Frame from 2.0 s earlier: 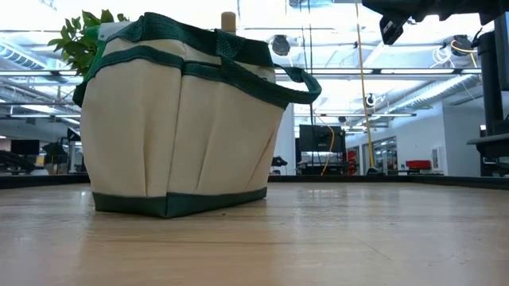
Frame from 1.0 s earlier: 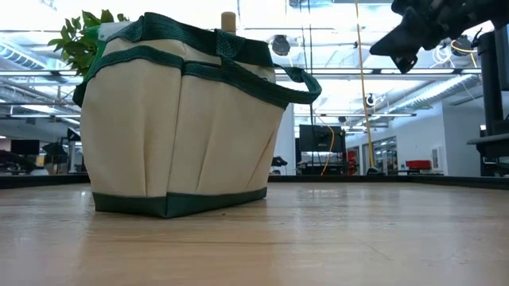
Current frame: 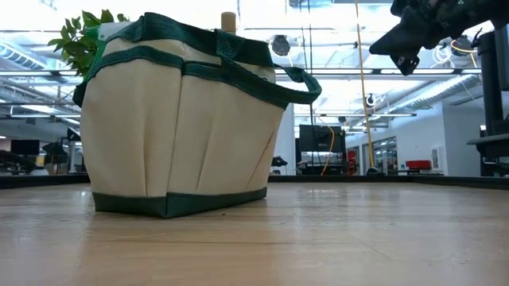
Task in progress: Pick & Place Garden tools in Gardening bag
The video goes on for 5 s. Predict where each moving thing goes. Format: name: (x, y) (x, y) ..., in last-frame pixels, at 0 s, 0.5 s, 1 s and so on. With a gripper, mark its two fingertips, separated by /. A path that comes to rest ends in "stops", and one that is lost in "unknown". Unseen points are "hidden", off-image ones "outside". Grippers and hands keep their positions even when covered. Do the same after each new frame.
wooden-handled garden tool: (227, 103) (227, 103) (227, 103) (227, 103) (227, 103) (227, 103) (226, 103) (223, 104) (217, 105) (211, 107) (213, 107)
wooden-handled hand rake: hidden hidden hidden hidden hidden (217, 4) (234, 13) (236, 26) (236, 47) (231, 79) (232, 90)
robot's left gripper: outside outside outside outside outside outside outside outside outside (274, 15)/(279, 10) (282, 10)/(286, 4)

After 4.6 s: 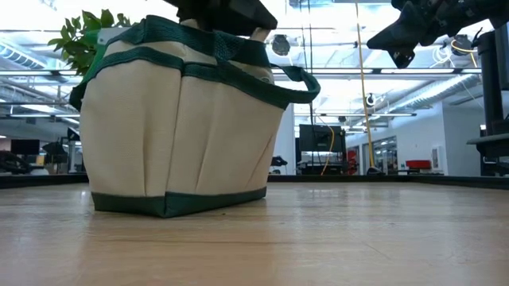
canvas gardening bag: (186, 118) (192, 117) (197, 117) stops
wooden-handled hand rake: (230, 86) (232, 91) (234, 97) hidden (234, 98) stops
robot's left gripper: (273, 22)/(277, 17) (281, 6)/(286, 0) (282, 27)/(287, 23) (277, 41)/(281, 37) (270, 32)/(282, 22) outside outside outside outside outside outside
robot's right gripper: (368, 42)/(368, 42) (368, 42)/(368, 42) (368, 42)/(368, 42) (368, 42)/(368, 42) (367, 42)/(367, 42) (368, 42)/(368, 42) outside outside outside outside outside

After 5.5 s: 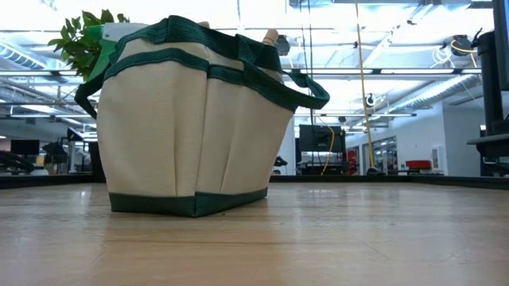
green and white spray bottle: (135, 110) (135, 110) (135, 110) (135, 110) (135, 110) (135, 110) (135, 110) (136, 111) (140, 113) (145, 115) (147, 117)
wooden-handled hand rake: (234, 97) (234, 97) (234, 97) (234, 97) (234, 97) (234, 97) (234, 97) (235, 98) (239, 104) (243, 109) (246, 110)
wooden-handled trowel: hidden hidden hidden hidden (504, 127) hidden hidden (226, 9) (229, 40) (232, 70) hidden
robot's right gripper: outside outside outside outside outside outside outside outside (221, 29)/(223, 32) (226, 43)/(228, 46) (229, 53)/(232, 56)

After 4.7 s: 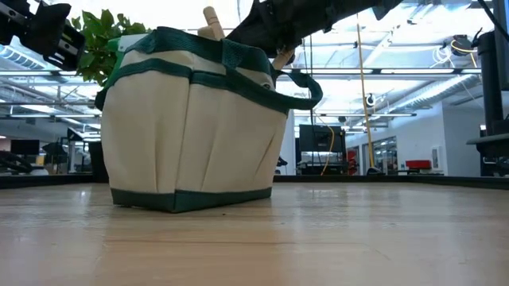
robot's left gripper: outside outside outside outside outside (113, 20)/outside (104, 27)/(78, 6) (103, 29)/(78, 11) (103, 31)/(78, 14) (104, 35)/(80, 18) (104, 35)/(80, 18)
robot's right gripper: (227, 47)/(229, 50) (231, 57)/(235, 64) (228, 49)/(237, 63) (234, 7)/(241, 23) (301, 13)/(301, 14) (363, 26)/(363, 26) (386, 61)/(386, 61) (396, 77)/(396, 77) (403, 69)/(403, 69) (404, 79)/(404, 79) (402, 75)/(402, 75)

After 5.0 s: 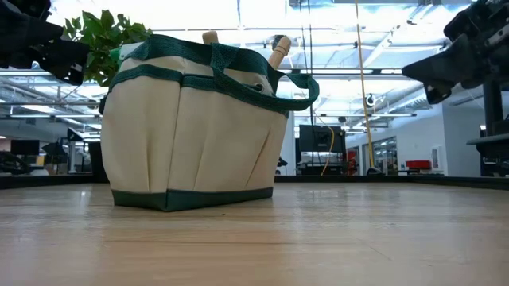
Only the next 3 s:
robot's right gripper: (402, 77)/(402, 77) (400, 54)/(400, 54) stops

